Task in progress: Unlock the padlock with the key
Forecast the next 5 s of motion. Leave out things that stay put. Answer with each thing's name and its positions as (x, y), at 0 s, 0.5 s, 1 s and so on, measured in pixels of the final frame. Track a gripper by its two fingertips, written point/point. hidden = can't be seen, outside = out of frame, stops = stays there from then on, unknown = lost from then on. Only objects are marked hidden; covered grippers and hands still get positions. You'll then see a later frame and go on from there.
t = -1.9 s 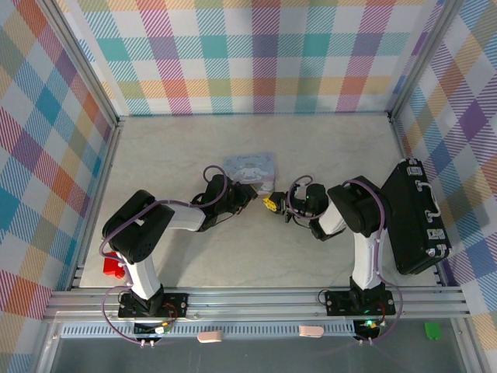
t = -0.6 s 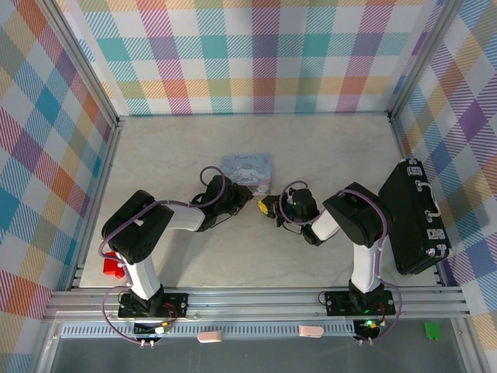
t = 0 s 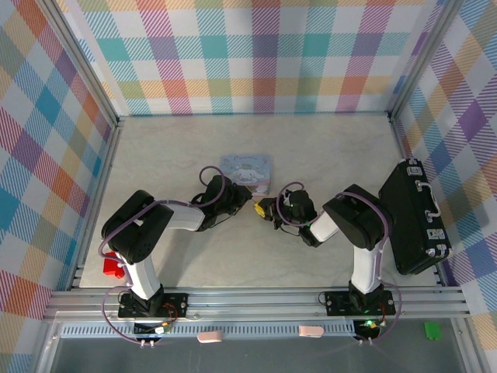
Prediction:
light blue cartoon tin box: (246, 175) (247, 175) (248, 176) (249, 177) (250, 176) (251, 176) (252, 176) (254, 176) (256, 176) (257, 177) (258, 181)
small black padlock: (248, 195) (248, 196) (249, 196) (250, 196) (252, 196) (253, 195) (255, 195) (257, 195) (259, 195) (259, 197) (258, 200)
small silver key: (254, 202) (254, 203) (255, 204) (257, 205) (260, 202) (260, 201) (261, 200) (262, 199) (263, 199) (263, 202) (262, 206)
robot's left gripper: (250, 195)/(251, 193) (250, 196)/(252, 194) (251, 196)/(253, 194) (252, 196)/(254, 195) (254, 196)/(256, 194) (256, 196)/(258, 195) (256, 196)/(258, 194) (260, 197)/(262, 195) (261, 193)/(263, 191) (263, 197)/(265, 195) (259, 206)/(261, 204)
robot's right gripper: (255, 204)/(255, 205) (255, 207)/(255, 207) (256, 206)/(256, 206) (257, 206)/(257, 206) (260, 204)/(260, 204) (262, 204)/(262, 204) (257, 202)/(257, 202) (265, 202)/(265, 202) (263, 198)/(263, 199) (265, 200)/(269, 209) (271, 195)/(277, 197)

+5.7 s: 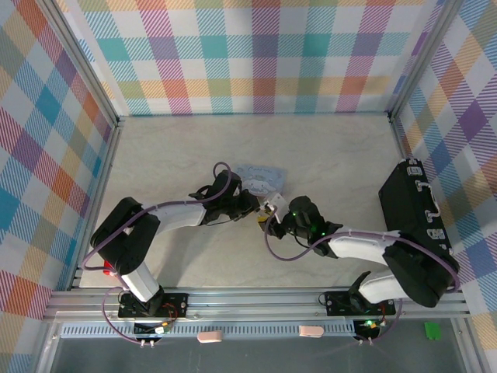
light blue cartoon tin box: (259, 185) (258, 185) (258, 184) (257, 184) (258, 185) (260, 185) (261, 186) (264, 187) (267, 185) (267, 181) (268, 178)
small black padlock: (256, 205) (254, 205) (252, 205) (251, 205) (253, 206) (256, 206) (258, 207) (260, 208) (264, 207) (268, 202) (271, 199)
robot's left gripper: (256, 207)/(259, 205) (255, 206)/(257, 204) (252, 204)/(254, 203) (253, 206)/(255, 205) (253, 206)/(255, 205) (255, 208)/(257, 206) (244, 209)/(254, 204) (227, 190)/(243, 184) (230, 185)/(245, 180) stops
robot's right gripper: (259, 219)/(264, 212) (254, 221)/(259, 214) (254, 217)/(259, 212) (255, 212)/(258, 209) (255, 212)/(256, 212) (256, 218)/(256, 218) (262, 218)/(263, 218) (266, 218)/(268, 217) (265, 220)/(272, 216) (267, 209)/(275, 206) (270, 206)/(278, 204)

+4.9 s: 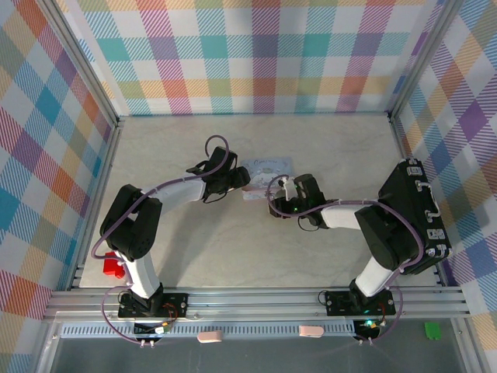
small black padlock: (272, 199) (270, 199) (269, 200) (269, 199) (269, 200) (271, 201) (275, 199) (278, 195) (282, 192) (285, 193) (286, 190)
small silver key: hidden hidden (269, 207) hidden hidden hidden hidden (275, 204) (278, 201) (282, 202) (284, 200)
robot's left gripper: (229, 184)/(243, 178) (229, 184)/(243, 178) (229, 184)/(242, 178) (228, 184)/(242, 178) (225, 186)/(239, 180) (229, 191)/(242, 184) (234, 196)/(247, 188) (237, 198)/(250, 191) (238, 199)/(252, 191) stops
robot's right gripper: (271, 206)/(277, 204) (271, 209)/(280, 207) (271, 207)/(278, 206) (267, 206)/(271, 205) (267, 206)/(269, 206) (270, 206)/(272, 206) (273, 203)/(275, 204) (277, 194)/(278, 195) (282, 191)/(283, 193) (286, 193)/(287, 194) (286, 192)/(288, 193)

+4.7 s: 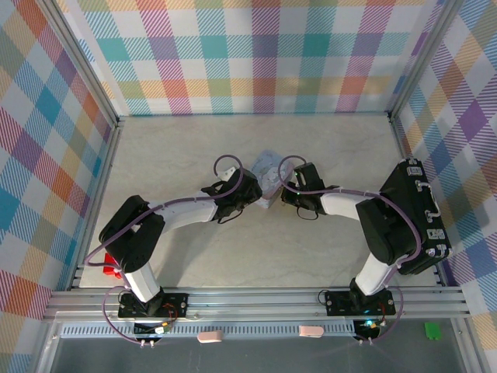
light blue cartoon tin box: (269, 179) (268, 178) (271, 178) (275, 180) (277, 180) (277, 180) (277, 179) (277, 175) (277, 170) (273, 170) (271, 171)
small black padlock: (286, 193) (287, 189) (289, 193) (291, 196) (291, 198) (292, 198) (291, 199) (291, 207) (291, 214) (284, 227) (282, 235)
small silver key: (283, 203) (284, 199) (286, 202) (288, 205) (287, 206) (287, 207) (286, 208) (287, 217) (288, 226) (282, 238) (282, 244)
robot's left gripper: (240, 197)/(254, 190) (241, 197)/(255, 189) (241, 197)/(255, 189) (241, 197)/(255, 189) (241, 197)/(255, 189) (241, 197)/(255, 189) (241, 196)/(255, 189) (242, 195)/(255, 187) (239, 174)/(255, 168) (208, 189)/(231, 181) (190, 192)/(215, 186)
robot's right gripper: (286, 194)/(288, 195) (286, 190)/(287, 191) (287, 193)/(288, 195) (289, 197)/(292, 199) (290, 199)/(294, 202) (292, 200)/(293, 200) (289, 198)/(289, 198) (300, 196)/(301, 196) (300, 212)/(300, 212) (280, 235)/(280, 235) (279, 237)/(283, 238)

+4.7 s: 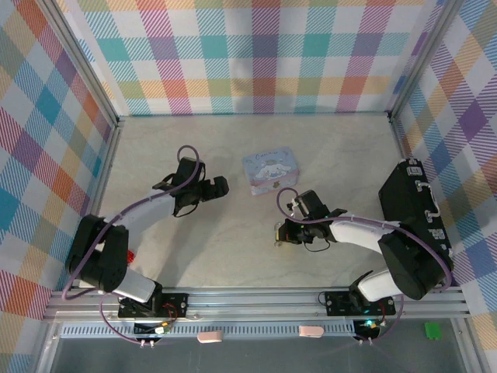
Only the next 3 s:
robot's left gripper: (199, 194)/(223, 187) (186, 191)/(212, 185) (161, 186)/(189, 177) (141, 181)/(170, 172) (149, 185)/(176, 181) (154, 187)/(180, 183) (153, 186)/(180, 182)
robot's right gripper: (279, 238)/(280, 238) (280, 237)/(289, 237) (285, 221)/(305, 218) (307, 175)/(336, 170) (329, 185)/(356, 185) (330, 182)/(355, 182) (329, 181)/(355, 181)

